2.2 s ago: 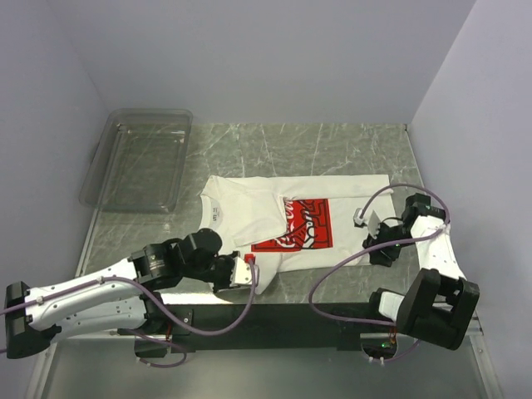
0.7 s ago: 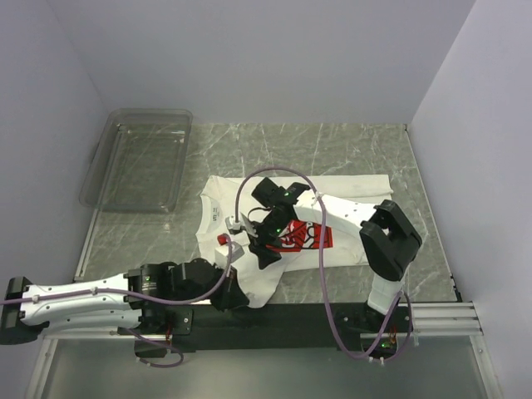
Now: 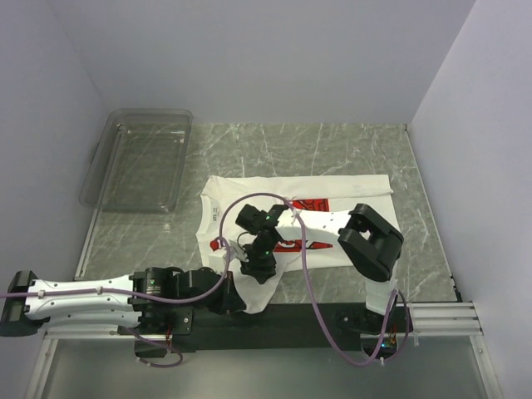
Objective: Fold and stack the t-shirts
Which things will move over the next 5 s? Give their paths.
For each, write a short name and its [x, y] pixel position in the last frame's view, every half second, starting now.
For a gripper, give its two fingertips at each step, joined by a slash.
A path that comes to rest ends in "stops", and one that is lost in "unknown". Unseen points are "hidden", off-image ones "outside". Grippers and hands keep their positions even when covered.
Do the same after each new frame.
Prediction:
robot's left gripper: [245, 305]/[245, 305] [242, 303]/[242, 303] [241, 303]/[241, 303] [240, 303]/[240, 303] [239, 302]/[239, 302] [237, 287]/[237, 287] [237, 249]/[237, 249] [243, 243]/[243, 243] [242, 237]/[242, 237] [237, 238]/[237, 238] [236, 239]/[236, 239]
robot's right gripper: [260, 284]/[257, 274] [259, 279]/[258, 277] [262, 279]/[260, 274] [262, 276]/[261, 276] [264, 273]/[264, 273] [280, 268]/[280, 268] [290, 277]/[290, 277] [281, 275]/[281, 275] [271, 285]/[271, 285] [286, 299]/[281, 293] [280, 263]/[278, 247]

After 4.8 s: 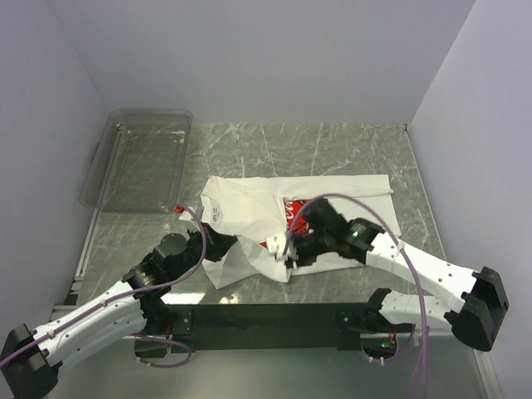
robot's left gripper: [236, 237]/[236, 237] [236, 240]/[236, 240] [235, 241]/[235, 241] [232, 240]/[232, 240] [231, 232]/[231, 232] [223, 219]/[223, 219] [219, 215]/[219, 215] [216, 214]/[216, 214] [214, 216]/[214, 216] [210, 216]/[210, 216] [206, 211]/[206, 211]
robot's right gripper: [284, 264]/[281, 254] [274, 270]/[273, 255] [271, 265]/[271, 263] [262, 272]/[262, 271] [269, 300]/[262, 285] [326, 239]/[334, 211] [392, 237]/[397, 217] [373, 240]/[373, 219] [367, 241]/[366, 227] [373, 227]/[373, 227] [392, 222]/[392, 222]

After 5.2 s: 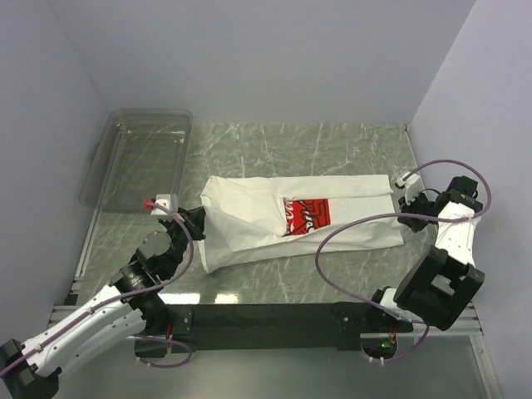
robot's left gripper: [204, 207]/[204, 207] [200, 196]/[200, 196] [203, 188]/[203, 188] [206, 181]/[206, 181] [209, 179]/[209, 179] [210, 175]/[210, 175] [212, 173]/[212, 173] [214, 173]/[214, 173] [206, 158]/[217, 156] [188, 178]/[208, 174] [199, 242]/[212, 234]
robot's right gripper: [398, 219]/[398, 219] [400, 209]/[400, 209] [397, 208]/[397, 208] [399, 204]/[399, 204] [394, 204]/[394, 204] [392, 205]/[392, 205] [390, 204]/[390, 204] [390, 205]/[390, 205] [388, 197]/[399, 196] [382, 208]/[394, 202] [391, 232]/[403, 228]

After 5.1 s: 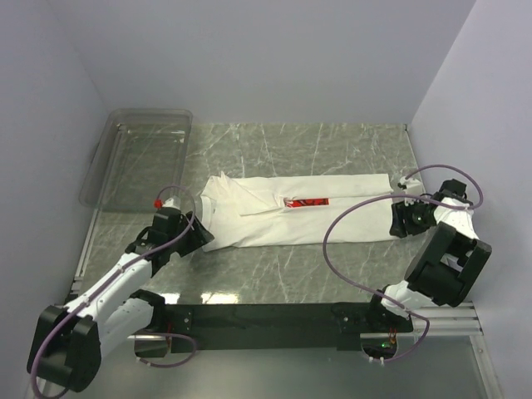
white t-shirt with red print: [298, 211] [298, 211] [298, 211] [298, 211] [298, 211] [299, 214] [301, 218] [302, 221] stops
robot's left gripper: [199, 244]/[212, 237] [203, 246]/[214, 240] [208, 236]/[208, 236] [208, 239]/[208, 239] [208, 240]/[208, 240] [207, 239]/[207, 239] [201, 235]/[201, 235] stops
robot's right gripper: [390, 232]/[402, 228] [392, 236]/[404, 232] [397, 239]/[408, 237] [397, 237]/[406, 237] [395, 232]/[402, 231] [399, 232]/[399, 232] [408, 251]/[408, 251] [410, 256]/[417, 254] [400, 249]/[407, 247] [400, 256]/[402, 256] [407, 257]/[407, 257]

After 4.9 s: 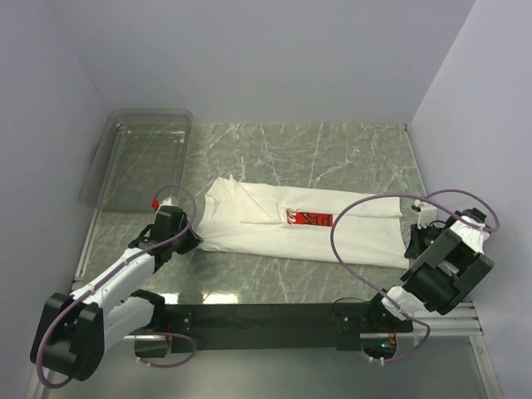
white t-shirt with red print: [303, 223] [303, 228] [301, 238] stops
robot's left gripper: [200, 240]/[200, 240] [198, 237]/[198, 237] [197, 240]/[197, 240] [183, 236]/[197, 227] [176, 223]/[193, 212] [165, 219]/[183, 206] [162, 226]/[180, 214] [162, 227]/[181, 214] [163, 226]/[182, 214] stops
robot's right gripper: [406, 255]/[406, 255] [411, 267]/[411, 267] [401, 294]/[401, 294] [409, 278]/[415, 273] [323, 236]/[328, 219] [250, 237]/[254, 221] [246, 233]/[249, 224] [257, 209]/[257, 209] [279, 201]/[283, 197] [263, 210]/[272, 203] [267, 206]/[270, 205]

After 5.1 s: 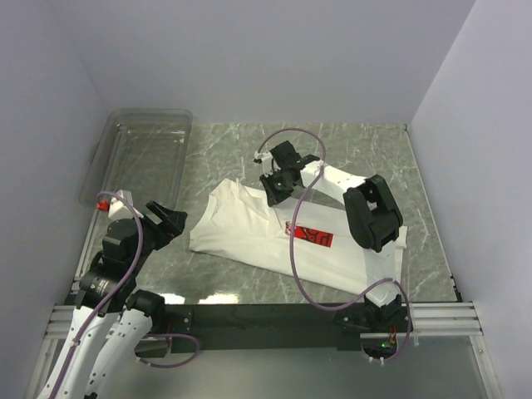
robot's left gripper: [166, 225]/[185, 213] [166, 225]/[185, 213] [168, 225]/[186, 213] [168, 225]/[187, 213] [168, 225]/[187, 213] [168, 225]/[187, 213] [183, 232]/[200, 220] [191, 242]/[205, 233] [193, 242]/[193, 242] [181, 235]/[199, 223] [173, 223]/[191, 211]
robot's right gripper: [270, 205]/[270, 205] [280, 198]/[282, 197] [267, 204]/[273, 201] [268, 206]/[268, 205] [274, 198]/[274, 198] [284, 198]/[287, 196] [305, 189]/[312, 185] [340, 194]/[348, 191] [349, 198]/[358, 195] [340, 204]/[347, 198] [265, 194]/[275, 185]

